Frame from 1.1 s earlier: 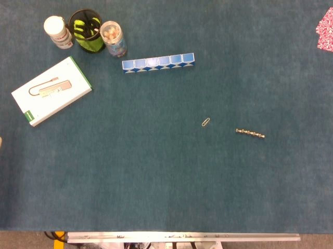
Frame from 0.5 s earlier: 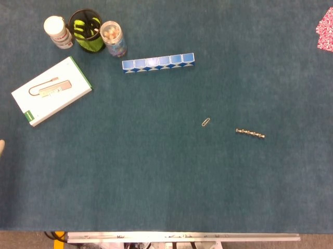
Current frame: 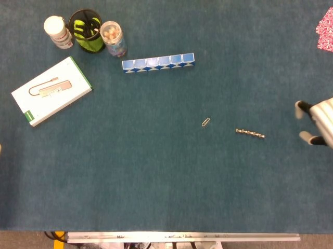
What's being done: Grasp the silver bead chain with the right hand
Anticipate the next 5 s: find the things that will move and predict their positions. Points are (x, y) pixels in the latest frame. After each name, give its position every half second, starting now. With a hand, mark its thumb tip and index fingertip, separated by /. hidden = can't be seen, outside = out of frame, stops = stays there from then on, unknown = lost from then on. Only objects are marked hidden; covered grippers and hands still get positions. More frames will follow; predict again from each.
right robot hand: (301, 134)/(299, 117) (279, 140)/(280, 129) (267, 139)/(269, 130) (266, 140)/(266, 129) (259, 136)/(259, 129) (257, 132)/(257, 127) (257, 130)/(256, 126) (259, 132)/(257, 125) (256, 133)/(254, 126) (254, 131)/(252, 126) (255, 130)/(253, 125)

